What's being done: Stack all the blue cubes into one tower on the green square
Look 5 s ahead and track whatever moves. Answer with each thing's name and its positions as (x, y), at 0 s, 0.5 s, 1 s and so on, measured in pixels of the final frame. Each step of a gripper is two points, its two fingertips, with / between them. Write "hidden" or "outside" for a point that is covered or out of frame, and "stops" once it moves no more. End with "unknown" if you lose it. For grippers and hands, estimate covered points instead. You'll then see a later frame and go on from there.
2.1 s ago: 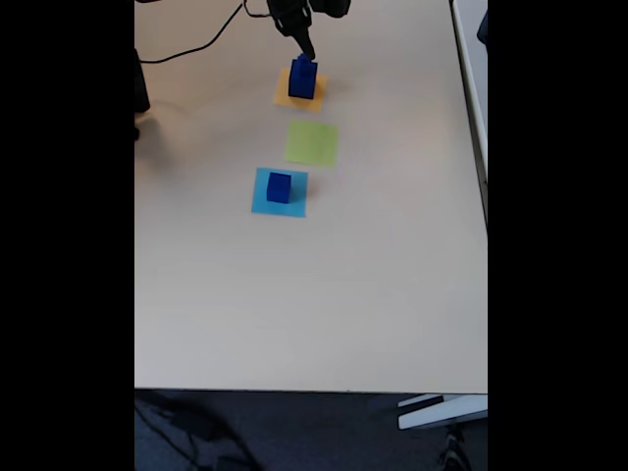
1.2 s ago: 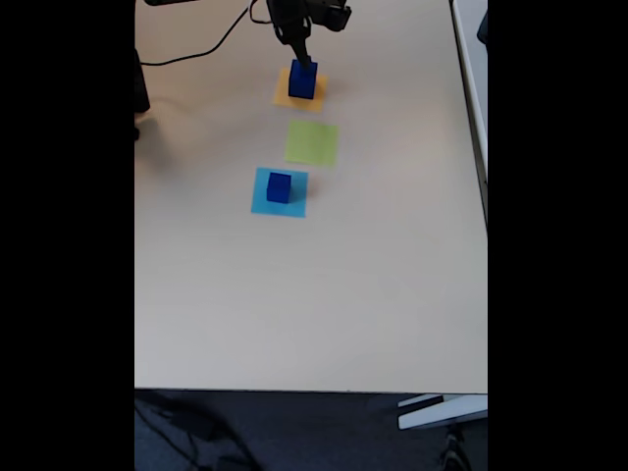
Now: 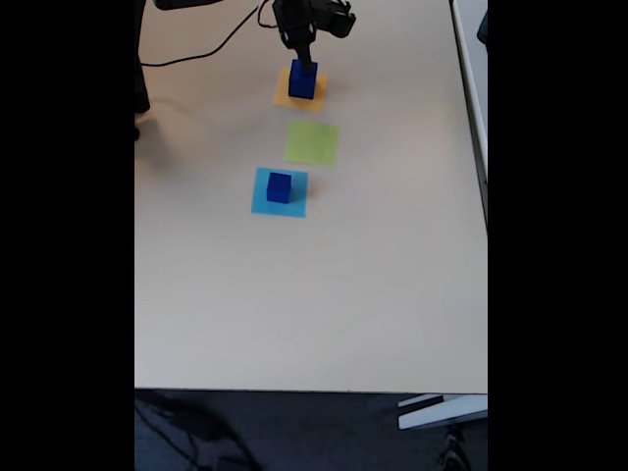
gripper: (307, 55)/(310, 68) (307, 57)/(310, 67) (307, 57)/(309, 62) (308, 59)/(309, 62) (313, 68)/(314, 70) (318, 92)/(318, 94) (325, 114)/(325, 116) (319, 128)/(319, 130) (314, 136)/(314, 139) (317, 136)/(316, 145) (346, 106)/(347, 121)

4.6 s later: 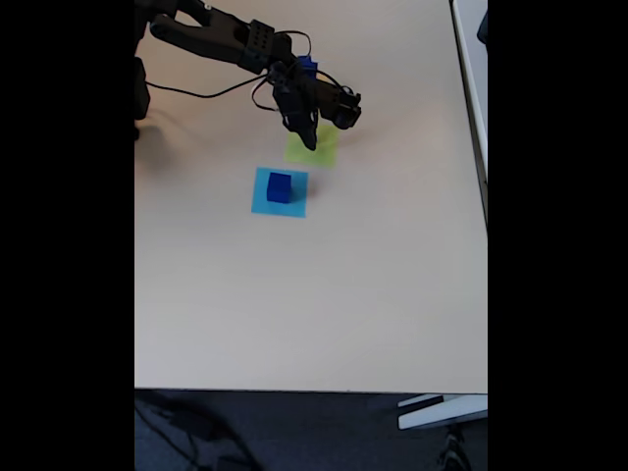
small blue cube: (305, 67) (305, 67) (305, 67) (305, 67) (305, 67) (305, 67) (305, 67) (305, 67) (306, 67) (308, 70) (310, 84)
gripper: (317, 136)/(316, 146) (354, 89)/(355, 105) (335, 47)/(330, 70) (331, 42)/(326, 68) (318, 43)/(317, 69) (316, 52)/(316, 77) (312, 48)/(314, 71) (307, 62)/(309, 82) (308, 62)/(309, 70) (312, 61)/(313, 67) (315, 79)/(315, 87)

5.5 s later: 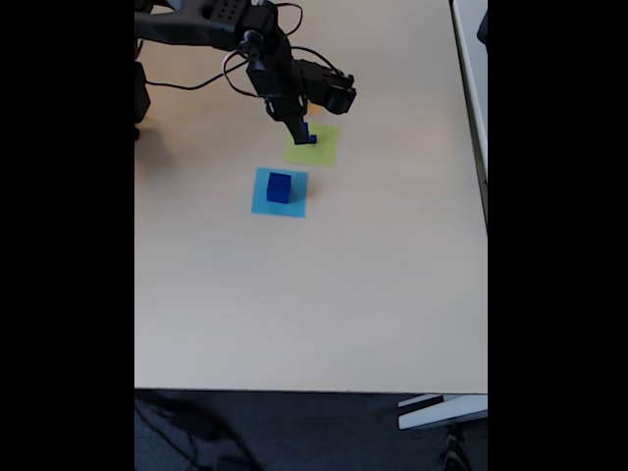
small blue cube: (301, 132) (294, 147) (287, 161) (280, 175) stops
gripper: (304, 128)/(305, 136) (294, 161)/(293, 169) (286, 167)/(284, 175) (284, 171)/(282, 178) (284, 171)/(283, 179) (282, 172)/(281, 179) (283, 173)/(281, 180) (283, 174)/(282, 184) (283, 174)/(281, 191) (299, 165)/(296, 186) (350, 104)/(347, 126)

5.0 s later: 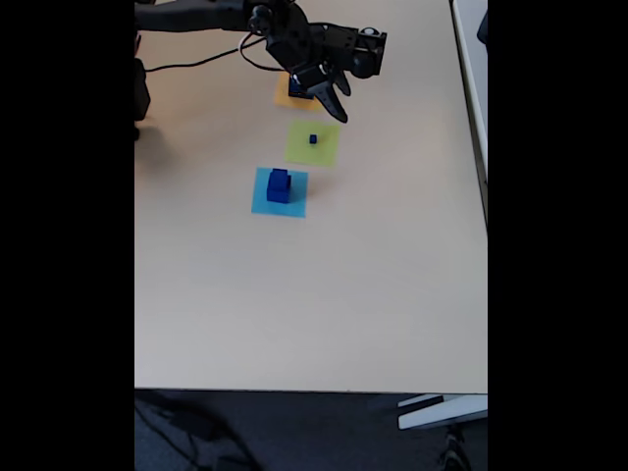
gripper: (350, 104)/(347, 126) (349, 90)/(348, 110) (337, 109)/(337, 129) (326, 118)/(326, 137) (321, 124)/(321, 141) (320, 127)/(320, 142) (318, 130)/(318, 142) (317, 134)/(317, 144) (317, 134)/(317, 138) (316, 133)/(316, 136) (327, 121)/(327, 124)

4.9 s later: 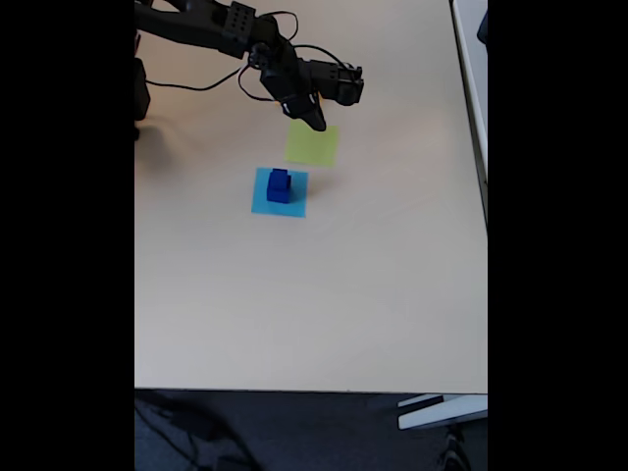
gripper: (324, 125)/(325, 128) (320, 121)/(320, 124) (300, 149)/(300, 152) (291, 154)/(291, 156) (287, 160)/(287, 163) (292, 153)/(292, 156) (286, 144)/(285, 146) (280, 148)/(280, 151) (282, 157)/(282, 160) (284, 164)/(284, 166) (285, 165)/(284, 168)

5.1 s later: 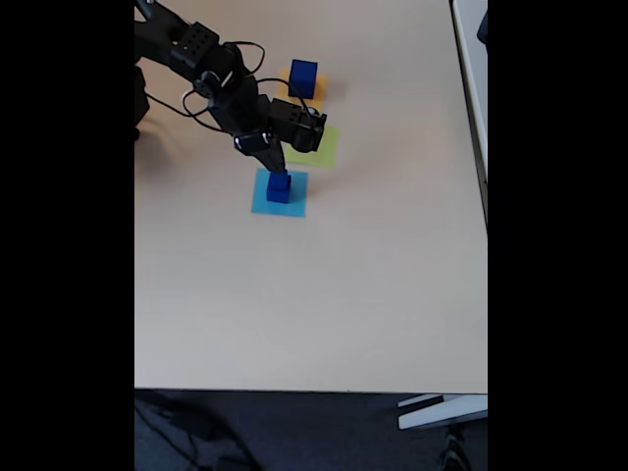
gripper: (285, 166)/(284, 168) (284, 168)/(283, 170) (283, 169)/(283, 172) (284, 169)/(283, 172) (284, 170)/(283, 173) (284, 170)/(284, 173) (285, 170)/(284, 173) (285, 168)/(284, 171) (285, 169)/(284, 175) (287, 169)/(285, 180) (355, 111)/(354, 127)

